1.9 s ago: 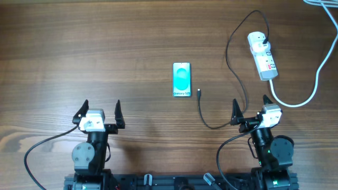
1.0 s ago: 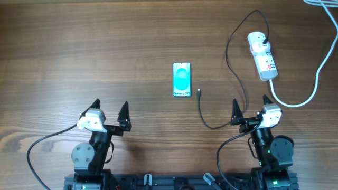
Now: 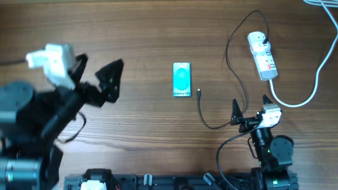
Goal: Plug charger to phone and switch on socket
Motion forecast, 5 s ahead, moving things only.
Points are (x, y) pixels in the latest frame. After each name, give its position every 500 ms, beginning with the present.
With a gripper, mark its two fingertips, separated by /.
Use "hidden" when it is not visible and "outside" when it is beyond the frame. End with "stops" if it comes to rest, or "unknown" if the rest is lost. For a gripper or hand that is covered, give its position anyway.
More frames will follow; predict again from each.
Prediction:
blue Galaxy phone: (182, 80) (182, 80) (182, 80) (182, 80) (179, 81) (177, 83) (170, 85) (161, 86) (163, 93) (161, 89) (160, 83)
robot's left gripper: (89, 55)/(121, 60) (179, 55)/(207, 64) (171, 68)/(195, 70) (175, 77)/(193, 77) (173, 84)/(188, 83) (168, 88)/(185, 87) (168, 86)/(181, 85) (155, 88)/(168, 86) (159, 91)/(174, 87) (155, 93)/(167, 83) (157, 92)/(168, 81)
robot's right gripper: (235, 100)/(263, 96) (235, 100)/(263, 96) (235, 100)/(263, 96) (235, 100)/(263, 96) (235, 100)/(263, 96) (235, 100)/(262, 96) (235, 100)/(263, 96) (235, 100)/(263, 96) (235, 100)/(263, 96) (235, 100)/(263, 96) (228, 101)/(228, 108)

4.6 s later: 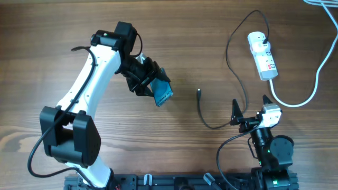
blue Galaxy phone: (160, 88) (161, 82) (161, 77) (163, 74) (170, 78) (176, 82) (168, 80) (161, 79) (164, 76) (167, 74) (168, 71)
robot's left gripper: (156, 93)/(167, 83) (157, 92)/(168, 81) (158, 89)/(169, 79) (160, 80)/(170, 68) (171, 85)/(182, 75) (172, 85)/(183, 75) (163, 85)/(181, 66) (113, 90)/(127, 67) (161, 76)/(170, 67) (169, 79)/(173, 73) (172, 71)/(172, 71)
robot's right gripper: (235, 100)/(263, 96) (230, 100)/(228, 107) (211, 88)/(218, 96) (168, 87)/(180, 87) (173, 83)/(177, 84) (178, 84)/(179, 84) (179, 88)/(179, 89) (168, 84)/(168, 85) (170, 81)/(170, 82) (170, 82)/(170, 83) (173, 76)/(172, 80)

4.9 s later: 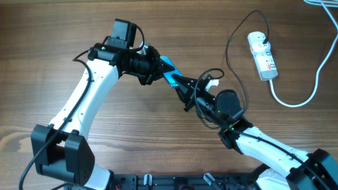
blue Galaxy phone: (170, 71) (160, 72) (150, 72) (142, 71) (144, 67) (147, 63) (168, 81) (179, 91) (170, 92) (177, 88) (179, 92)
black charger cable plug: hidden hidden hidden hidden hidden (188, 104) (197, 115) (198, 118) (196, 118) (195, 120) (199, 115)
robot's left gripper: (172, 72)/(173, 71) (149, 65)/(150, 64) (149, 70)/(149, 70) (144, 71)/(144, 70) (144, 72)/(144, 72) (145, 68)/(145, 68) (172, 85)/(172, 85) (175, 96)/(176, 96) (171, 97)/(171, 97) (166, 93)/(166, 93) (172, 98)/(172, 98)
robot's right gripper: (173, 77)/(172, 78) (174, 82)/(175, 103) (192, 97)/(216, 101) (189, 103)/(205, 102) (195, 99)/(195, 99) (188, 104)/(188, 104) (205, 129)/(205, 129) (200, 123)/(200, 123) (200, 125)/(200, 124) (199, 127)/(199, 126) (205, 119)/(205, 118)

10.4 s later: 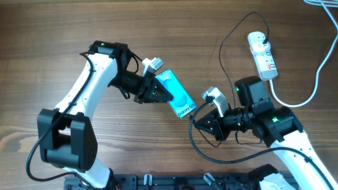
blue Galaxy phone: (175, 93) (175, 93) (175, 92) (174, 90) (174, 90) (176, 90) (177, 88) (178, 88) (181, 88) (182, 89) (184, 84)
black charger cable plug: (191, 117) (191, 116) (191, 116) (190, 114) (190, 113) (191, 113) (192, 112) (192, 111) (193, 112) (194, 112) (198, 107)
robot's left gripper: (171, 99)/(172, 99) (171, 99)/(172, 99) (171, 99)/(172, 99) (171, 97)/(171, 97) (175, 104)/(176, 104) (172, 95)/(172, 95) (173, 94)/(173, 94) (176, 95)/(177, 95) (178, 98)/(178, 98) (179, 100)/(179, 100) (181, 96)/(181, 96)
robot's right gripper: (196, 125)/(196, 125) (196, 124)/(196, 124) (195, 124)/(196, 124) (195, 121)/(195, 121) (191, 115)/(194, 110) (191, 124)/(199, 116) (192, 119)/(194, 116) (193, 119)/(193, 118) (192, 119)/(193, 119) (192, 118)/(194, 117) (188, 117)/(198, 108)

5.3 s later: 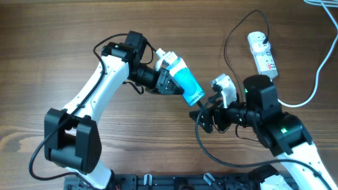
blue Galaxy phone: (186, 82) (186, 84) (183, 83) (184, 80) (181, 78) (178, 76) (178, 77) stops
black charger cable plug: (200, 105) (198, 107) (194, 105) (193, 101) (192, 98) stops
robot's left gripper: (182, 92)/(182, 92) (184, 94)/(184, 94) (181, 93)/(182, 93) (183, 87)/(183, 87) (178, 81)/(178, 81) (177, 82)/(177, 82) (176, 83)/(177, 83) (176, 87)/(181, 83) (175, 87)/(184, 78) (172, 88)/(183, 74) (172, 88)/(182, 73)
robot's right gripper: (191, 114)/(209, 100) (206, 109)/(230, 100) (211, 120)/(234, 118) (212, 122)/(236, 122) (212, 121)/(236, 122) (213, 120)/(237, 121) stops

